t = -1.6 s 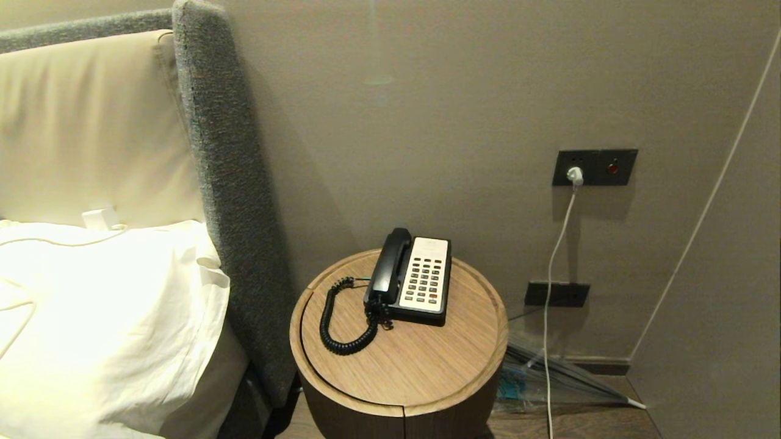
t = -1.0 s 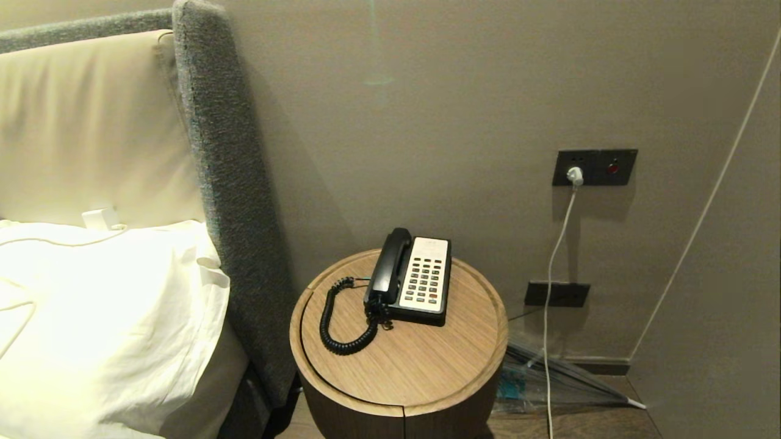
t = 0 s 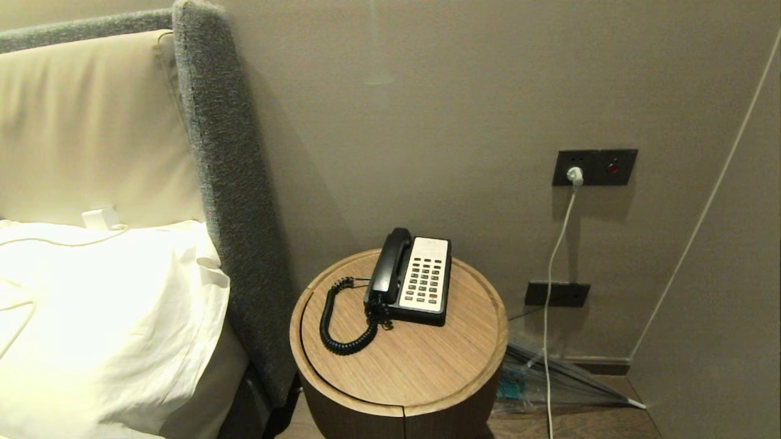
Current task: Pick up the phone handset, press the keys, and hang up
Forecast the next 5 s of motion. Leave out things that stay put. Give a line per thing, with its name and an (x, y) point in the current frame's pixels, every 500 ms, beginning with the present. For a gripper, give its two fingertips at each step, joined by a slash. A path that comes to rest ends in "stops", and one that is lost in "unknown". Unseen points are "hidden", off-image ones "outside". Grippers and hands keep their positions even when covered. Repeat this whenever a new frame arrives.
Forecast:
black phone handset: (389, 266) (389, 266) (389, 266) (389, 263) (389, 251) (389, 241) (388, 232) (388, 223) stops
phone base with white keypad: (410, 279) (410, 279) (410, 279) (410, 276) (411, 266) (413, 257) (415, 249) (417, 243) stops
robot's left gripper: outside outside outside outside outside outside outside outside outside outside (158, 185)/(161, 185)

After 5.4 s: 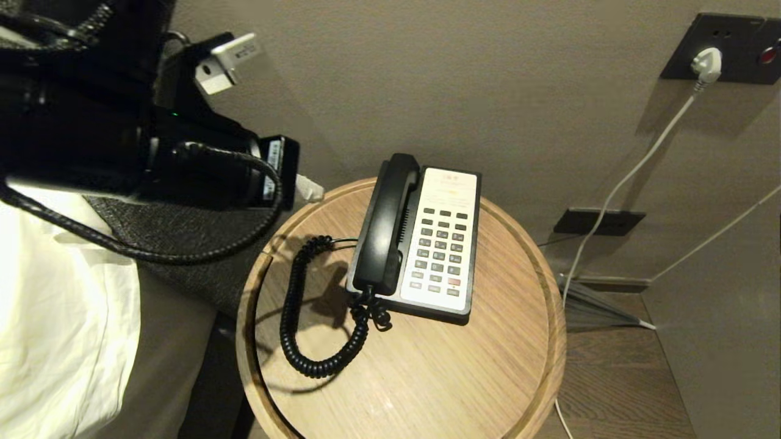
black phone handset: (388, 223) (388, 223) (388, 223) (388, 223) (388, 223) (388, 223) (388, 223) (383, 221) (331, 217) (268, 212) (190, 195)
robot's left gripper: (314, 191)/(319, 191) (327, 204)/(375, 217) (350, 202)/(416, 228) (353, 213)/(423, 238) (346, 215)/(416, 240) (347, 215)/(418, 239) (361, 221)/(402, 234) (366, 219)/(393, 227) (343, 192)/(373, 198) (273, 196)/(307, 187) (107, 224)/(128, 198)

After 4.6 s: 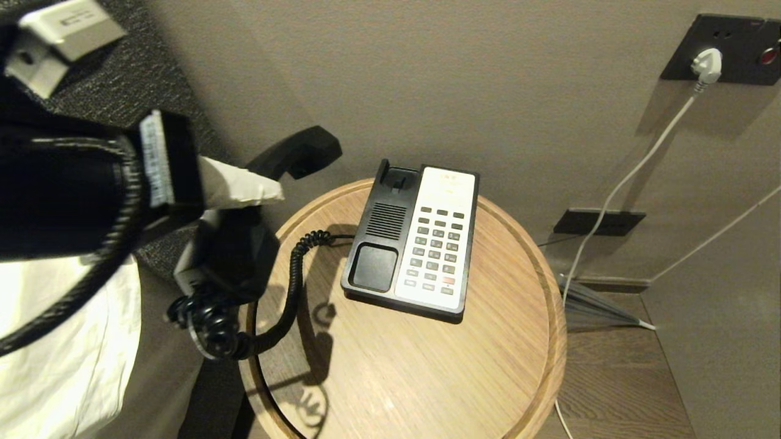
black phone handset: (255, 211) (174, 192) (93, 172) (58, 167) (46, 160) (43, 152) (74, 167) (83, 175) (83, 178) (80, 183) (78, 186)
robot's left gripper: (243, 204)/(276, 190) (94, 198)/(111, 167) (61, 172)/(71, 135) (29, 170)/(32, 129) (13, 162)/(12, 119) (2, 155)/outside (45, 170)/(52, 133) (64, 177)/(74, 142) (55, 178)/(65, 143) (52, 188)/(61, 154) (50, 189)/(59, 156)
robot's right gripper: outside outside outside outside outside outside outside (578, 182)/(579, 182) (482, 187)/(483, 187) (458, 214)/(459, 214) (460, 224)/(462, 224)

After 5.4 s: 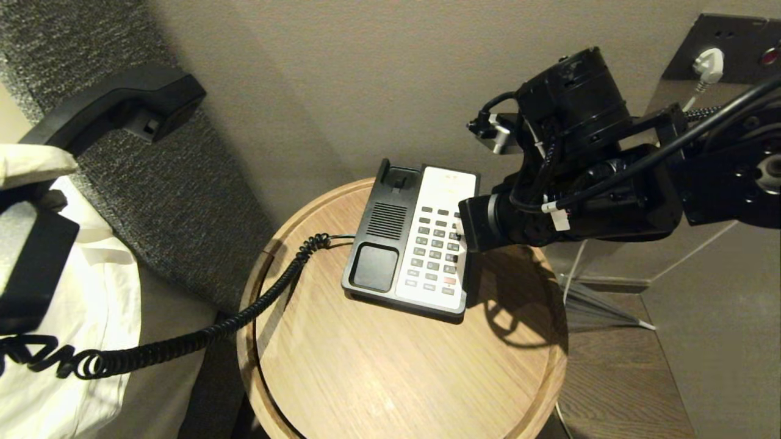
black phone handset: (78, 187) (74, 187) (70, 188) (66, 191) (63, 194) (60, 200) (57, 199) (52, 204) (51, 210) stops
robot's left gripper: (50, 189)/(59, 155) (47, 188)/(55, 154) (42, 191)/(50, 157) (37, 194)/(44, 160) (34, 197)/(40, 164) (31, 202)/(37, 169) (28, 202)/(33, 168) (24, 207)/(28, 174) (22, 213)/(26, 181) stops
robot's right gripper: (461, 227)/(462, 226) (459, 230)/(461, 230) (454, 233)/(455, 233) (454, 229)/(456, 228) (446, 229)/(448, 229) (446, 232)/(447, 232) (448, 240)/(449, 240) (443, 237)/(444, 236) (432, 234)/(434, 234) (432, 239)/(433, 239) (430, 243)/(432, 243)

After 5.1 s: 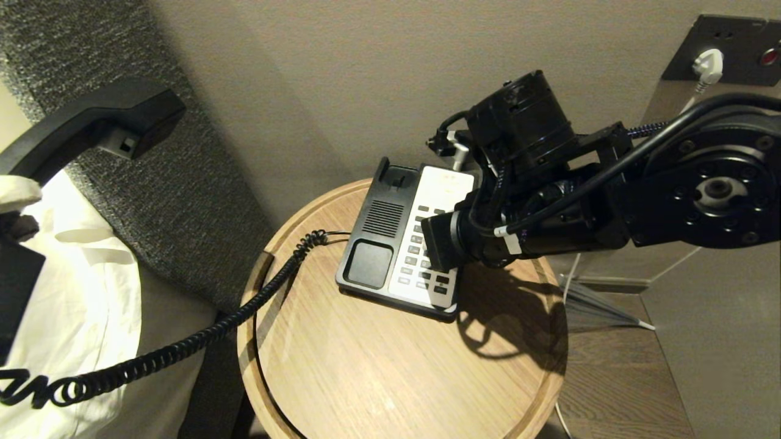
black phone handset: (48, 211) (48, 224) (48, 236) (47, 246) (45, 245) (43, 244) (44, 247) (46, 254) (42, 255) (40, 252) (38, 250)
robot's left gripper: (18, 216)/(21, 184) (22, 236)/(28, 208) (19, 245)/(25, 218) (17, 249)/(22, 223) (15, 248)/(20, 222) (11, 249)/(15, 222) (13, 251)/(17, 225) (15, 259)/(20, 234) (8, 256)/(11, 230) stops
robot's right gripper: (430, 244)/(432, 243) (433, 240)/(435, 239) (434, 243)/(435, 243) (431, 246)/(432, 246) (430, 250)/(431, 250) (431, 255)/(432, 254) (435, 251)/(437, 251) (446, 279)/(447, 279) (445, 285)/(446, 285) (443, 289)/(444, 288) (440, 291)/(441, 291)

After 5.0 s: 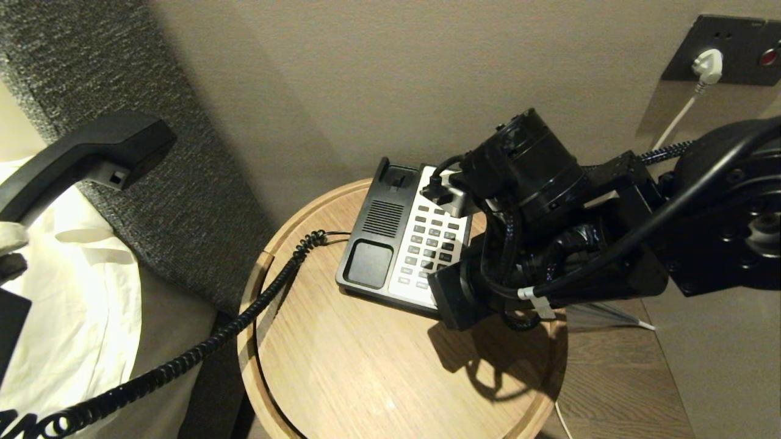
black phone handset: (38, 250) (38, 255) (38, 261) (112, 236) (251, 197) (349, 205) (366, 214) (375, 218) stops
robot's left gripper: (5, 254)/(7, 228) (3, 261)/(5, 236) (4, 263)/(7, 238) (80, 235)/(99, 217) (247, 173)/(280, 164) (331, 191)/(364, 192) (347, 197)/(379, 199) (359, 197)/(390, 200) (362, 211)/(392, 214) (358, 217)/(386, 222) (358, 217)/(386, 222)
robot's right gripper: (440, 291)/(441, 291) (446, 289)/(447, 288) (446, 284)/(448, 283) (486, 268)/(487, 267) (552, 222)/(553, 221) (628, 226)/(630, 226) (673, 236)/(674, 236) (695, 250)/(697, 250) (709, 256)/(710, 255) (717, 261)/(719, 261) (719, 267)/(721, 267)

